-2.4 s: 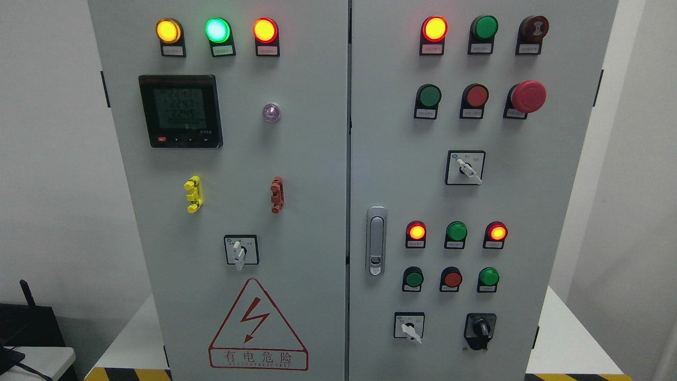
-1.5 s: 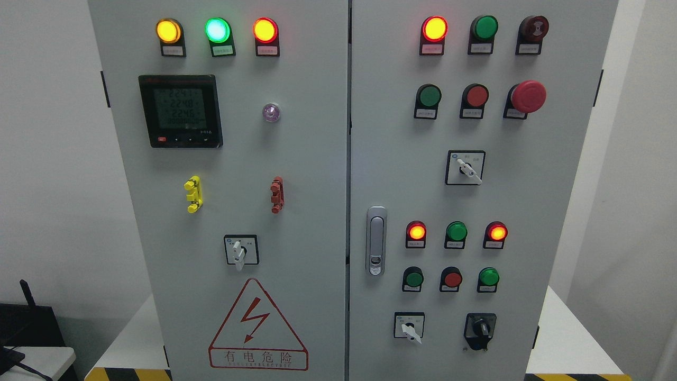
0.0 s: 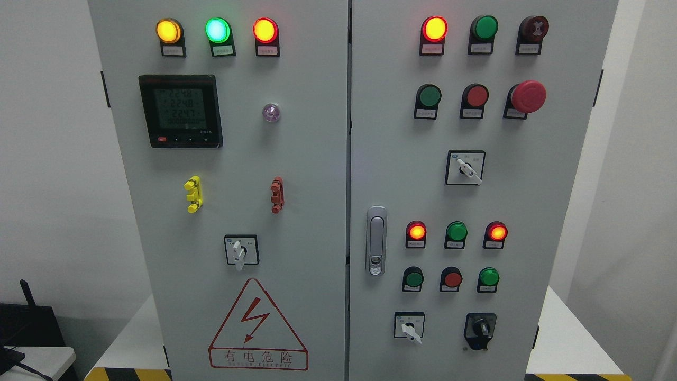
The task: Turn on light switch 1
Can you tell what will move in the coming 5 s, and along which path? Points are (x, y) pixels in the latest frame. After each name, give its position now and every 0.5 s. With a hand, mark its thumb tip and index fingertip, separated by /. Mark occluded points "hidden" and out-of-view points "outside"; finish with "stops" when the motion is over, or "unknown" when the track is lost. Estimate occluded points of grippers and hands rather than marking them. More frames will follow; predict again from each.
grey robot hand: outside outside outside outside outside outside outside outside outside (161, 380)/(177, 373) (182, 378)/(194, 367)

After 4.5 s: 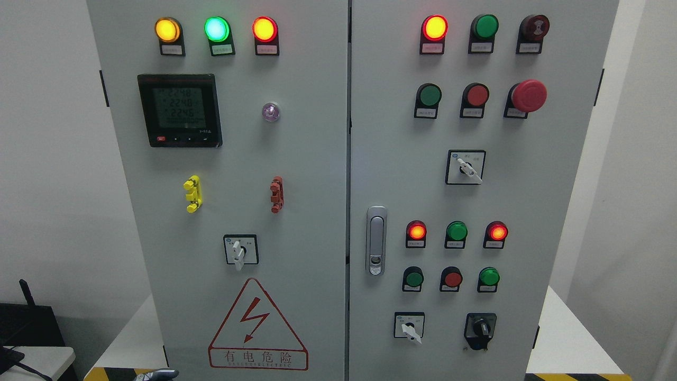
grey robot hand: (161, 380)/(177, 373) (182, 378)/(195, 367) (205, 356)/(205, 351) (215, 335)/(213, 330) (225, 316)/(221, 312) (232, 300)/(225, 299) (233, 291)/(227, 292) (236, 282)/(228, 284) (239, 276)/(229, 278) (240, 270)/(230, 273) (239, 264)/(230, 268)

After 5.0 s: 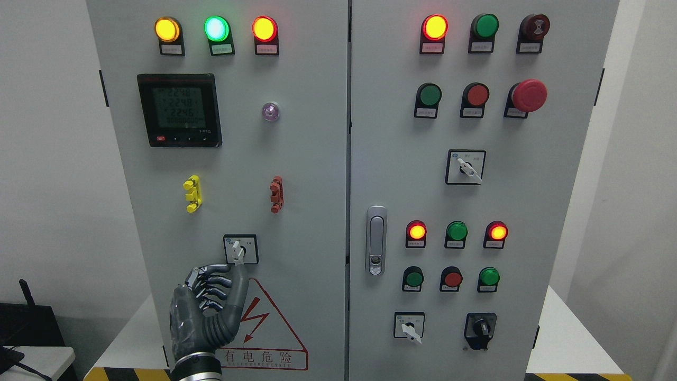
grey robot hand: (239, 264)/(230, 268) (239, 258)/(230, 264) (239, 256)/(231, 262) (240, 255)/(231, 262) (240, 254)/(231, 261) (238, 252)/(231, 260) (239, 250)/(231, 259) (241, 248)/(233, 259) stops

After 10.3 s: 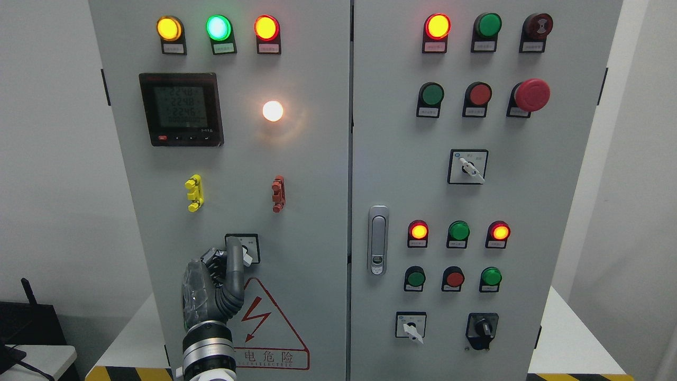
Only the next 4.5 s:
grey robot hand: (233, 239)/(227, 253) (239, 237)/(230, 253) (240, 239)/(230, 254) (239, 242)/(230, 256) (237, 253)/(229, 266) (236, 276)/(226, 284) (192, 360)/(211, 358) outside outside outside

